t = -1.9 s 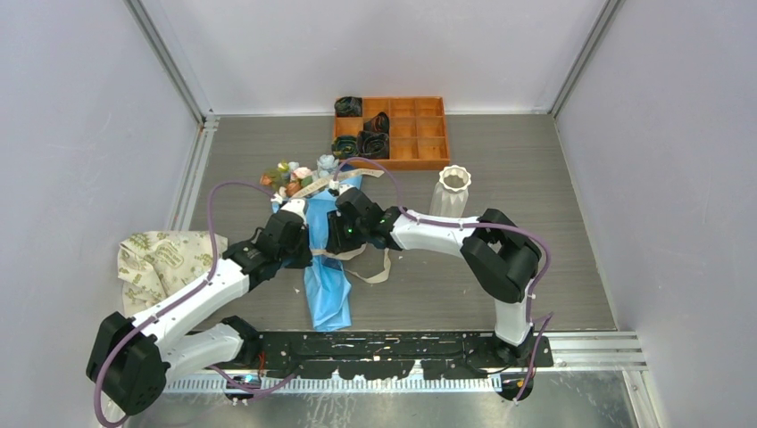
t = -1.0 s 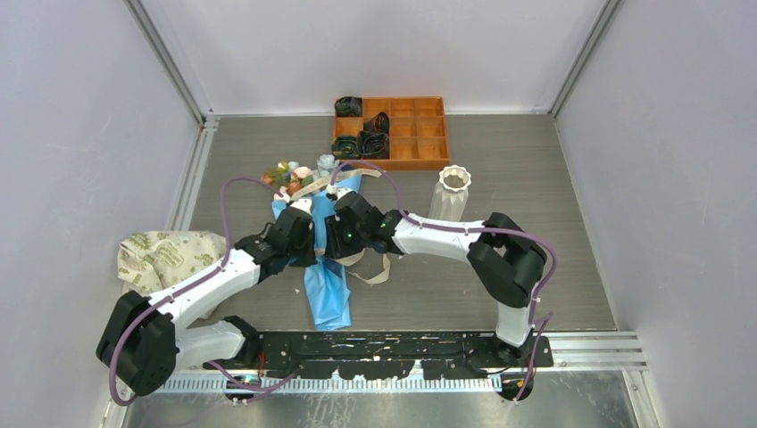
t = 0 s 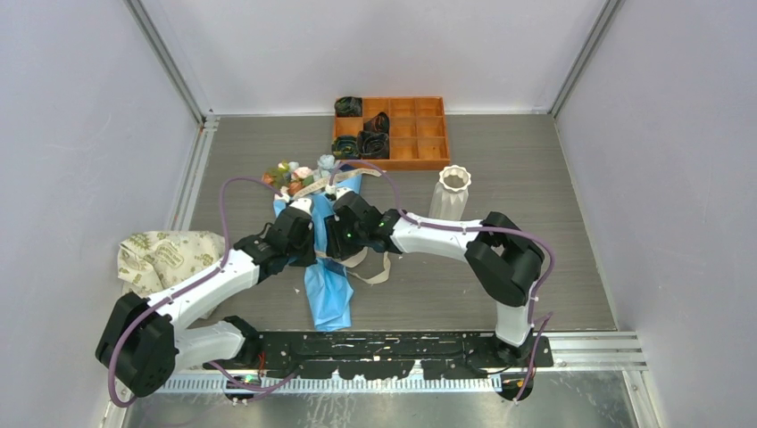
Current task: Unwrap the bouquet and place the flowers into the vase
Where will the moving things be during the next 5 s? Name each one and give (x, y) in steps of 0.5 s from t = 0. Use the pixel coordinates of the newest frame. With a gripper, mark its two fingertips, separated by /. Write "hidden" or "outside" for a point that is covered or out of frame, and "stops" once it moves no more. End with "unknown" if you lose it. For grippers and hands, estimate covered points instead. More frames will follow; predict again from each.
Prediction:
blue wrapping paper: (323, 247) (323, 247) (323, 247) (324, 246) (335, 239) (356, 239) (364, 242) stops
beige ribbon: (348, 236) (348, 236) (348, 236) (348, 236) (340, 230) (332, 230) (323, 232) (306, 228) (287, 243) stops
light blue flower stem: (326, 189) (326, 189) (327, 189) (327, 189) (330, 188) (338, 192) (342, 197) stops
pale pink flower stem: (299, 195) (299, 195) (300, 195) (300, 195) (305, 193) (315, 200) stops
long orange rose: (291, 212) (291, 212) (291, 211) (292, 211) (301, 203) (314, 212) (317, 224) stops
long orange rose: (309, 232) (309, 232) (309, 231) (310, 231) (323, 222) (338, 228) (342, 236) stops
robot's left gripper: (312, 254)/(313, 254) (312, 254)/(313, 254) (312, 254)/(313, 254) (312, 254)/(313, 254) (296, 243)/(297, 243) (276, 240)/(277, 240) (254, 236)/(255, 236) (213, 212)/(214, 211) (174, 217)/(175, 214) (198, 199)/(212, 168) (210, 169)/(226, 146)
robot's right gripper: (328, 254)/(337, 251) (330, 257)/(340, 254) (326, 252)/(335, 248) (334, 257)/(337, 256) (361, 240)/(361, 240) (393, 233)/(393, 233) (409, 230)/(412, 229) (408, 224)/(415, 223) (402, 214)/(411, 214) (382, 232)/(397, 229) (400, 261)/(418, 258)

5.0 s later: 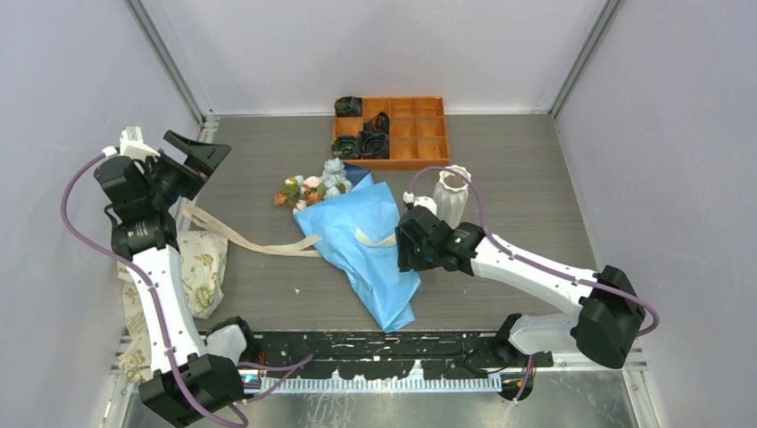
blue wrapping paper: (363, 242) (360, 242) (336, 250) (328, 254) (322, 258) (316, 263) (309, 268) (309, 268) (308, 266) (308, 268) (335, 263)
beige ribbon: (284, 246) (284, 246) (276, 245) (271, 245) (271, 245) (273, 245) (274, 245) (274, 245) (274, 245) (260, 245) (255, 245)
robot's left gripper: (211, 169)/(227, 146) (212, 180)/(230, 156) (178, 191)/(206, 163) (171, 206)/(198, 175) (187, 201)/(212, 173) (191, 200)/(216, 174) (195, 203)/(219, 177) (197, 205)/(221, 179) (204, 209)/(226, 183) (210, 210)/(231, 185) (234, 208)/(257, 188)
robot's right gripper: (400, 264)/(418, 261) (387, 266)/(387, 266) (309, 299)/(309, 298) (303, 314)/(316, 298) (323, 276)/(346, 256) (316, 286)/(337, 268) (310, 301)/(329, 282) (316, 295)/(319, 291) (333, 271)/(334, 271) (398, 245)/(398, 245) (440, 253)/(453, 250)

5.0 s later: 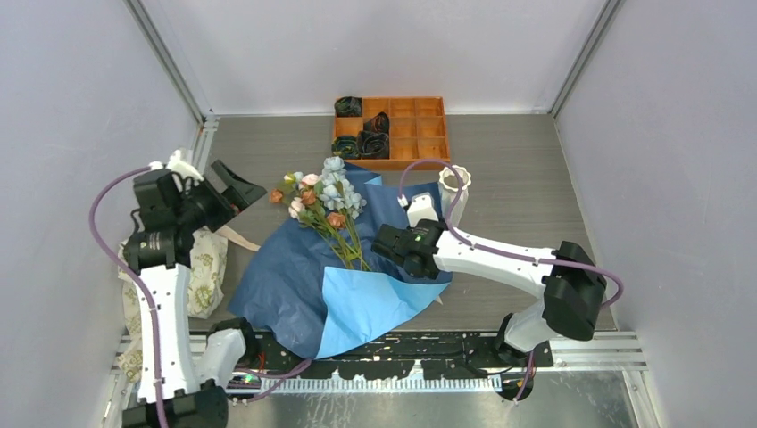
blue wrapping paper: (337, 262) (337, 265) (337, 265) (339, 259) (342, 248) (340, 245) (337, 242) (338, 247) (343, 264) stops
beige ribbon: (254, 245) (237, 239) (231, 235) (227, 232) (224, 229) stops
light blue flower stem: (342, 201) (342, 201) (342, 201) (339, 197) (336, 191) stops
pale pink flower stem: (313, 207) (313, 207) (313, 207) (313, 202) (311, 194) (309, 189) (308, 185) stops
short orange rose: (343, 236) (343, 236) (343, 236) (341, 233) (339, 225) (337, 219) (334, 213) stops
long orange rose: (312, 225) (312, 225) (312, 225) (310, 221) (307, 214) (306, 212) stops
long orange rose: (335, 238) (335, 238) (335, 238) (333, 233) (330, 225) (328, 221) (325, 218) stops
robot's left gripper: (240, 208)/(264, 189) (283, 250)/(310, 236) (296, 271)/(323, 258) (302, 264)/(328, 250) (309, 237)/(333, 222) (300, 230)/(322, 215) (298, 231)/(321, 216) (297, 231)/(320, 217) (296, 232)/(319, 218) (282, 206)/(308, 193) (246, 196)/(277, 183)
robot's right gripper: (438, 252)/(452, 249) (378, 234)/(396, 229) (359, 266)/(375, 260) (361, 264)/(374, 260) (356, 235)/(367, 233) (358, 224)/(372, 221) (358, 259)/(372, 254) (366, 294)/(379, 287) (406, 338)/(419, 330) (385, 295)/(400, 287) (343, 236)/(357, 229)

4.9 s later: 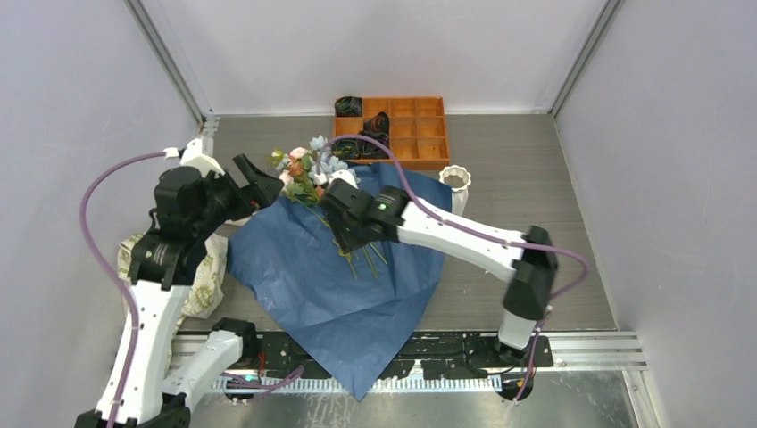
short orange rose: (334, 210) (334, 210) (334, 210) (333, 209) (330, 205) (339, 254) (338, 257) (338, 257) (344, 242) (350, 226) hidden
long orange rose: (304, 208) (304, 208) (304, 208) (303, 215) (302, 231) (297, 251) stops
long orange rose: (324, 216) (324, 216) (325, 216) (323, 215) (318, 210) (331, 259) stops
robot's left gripper: (251, 194)/(281, 181) (244, 206)/(277, 193) (248, 210)/(281, 198) (250, 213)/(283, 201) (251, 213)/(284, 201) (253, 214)/(285, 202) (254, 217)/(286, 205) stops
robot's right gripper: (347, 243)/(361, 235) (333, 215)/(344, 209) (337, 231)/(347, 225) (343, 228)/(344, 227) (340, 222)/(341, 221) (345, 277)/(357, 270) (349, 261)/(360, 255) (339, 260)/(347, 255) (350, 258)/(350, 258) (345, 220)/(345, 220) (362, 160)/(362, 160)

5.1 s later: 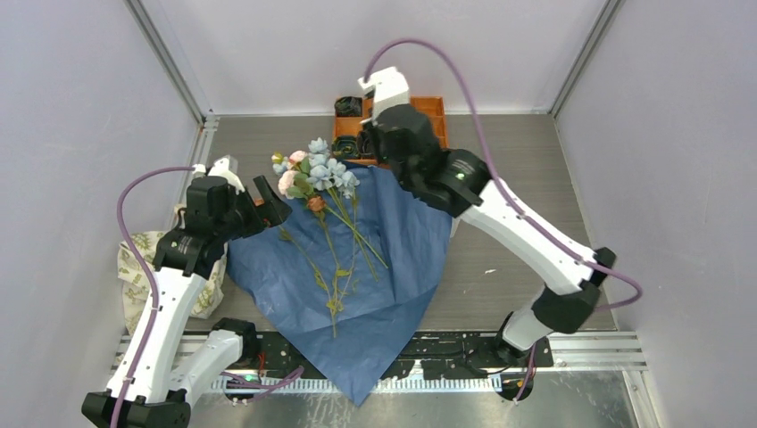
robot's left gripper: (258, 220)/(289, 208) (262, 216)/(292, 204) (265, 216)/(295, 203) (268, 217)/(297, 204) (268, 218)/(297, 205) (238, 209)/(271, 193) (222, 219)/(257, 200) (231, 224)/(265, 206) (250, 242)/(281, 226) (267, 264)/(296, 247) (238, 233)/(268, 213)
robot's right gripper: (383, 128)/(383, 128) (451, 89)/(451, 89) (459, 119)/(459, 119) (451, 156)/(456, 156) (440, 159)/(468, 159) (373, 170)/(399, 163) (328, 243)/(350, 234) (334, 266)/(356, 257) (331, 258)/(352, 252) (314, 255)/(335, 249) (303, 269)/(323, 259)

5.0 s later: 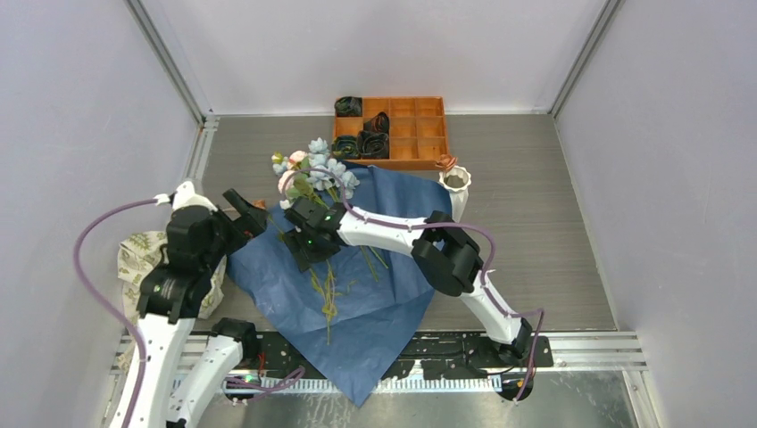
long orange rose: (296, 253) (300, 252) (310, 229) (334, 161) (425, 74) (453, 62) (457, 73) (461, 85) (446, 113) (437, 125) (442, 118)
long orange rose: (322, 267) (320, 269) (328, 248) (352, 180) (438, 97) (463, 87) (466, 101) (468, 114) (457, 133) (451, 140) (452, 138)
robot's left gripper: (234, 230)/(265, 211) (223, 236)/(256, 217) (222, 236)/(254, 216) (220, 232)/(253, 213) (239, 222)/(270, 205) (247, 220)/(277, 204) (249, 220)/(279, 204) (252, 221)/(281, 205) (255, 223)/(284, 207) (260, 225)/(288, 209) (269, 226)/(297, 210)
robot's right gripper: (303, 270)/(322, 259) (313, 266)/(318, 262) (325, 255)/(325, 254) (351, 178)/(351, 177) (446, 95)/(447, 95) (472, 73)/(473, 73) (473, 103)/(474, 103) (467, 135)/(468, 135) (455, 162)/(455, 162) (447, 175)/(467, 174) (454, 164)/(490, 166)

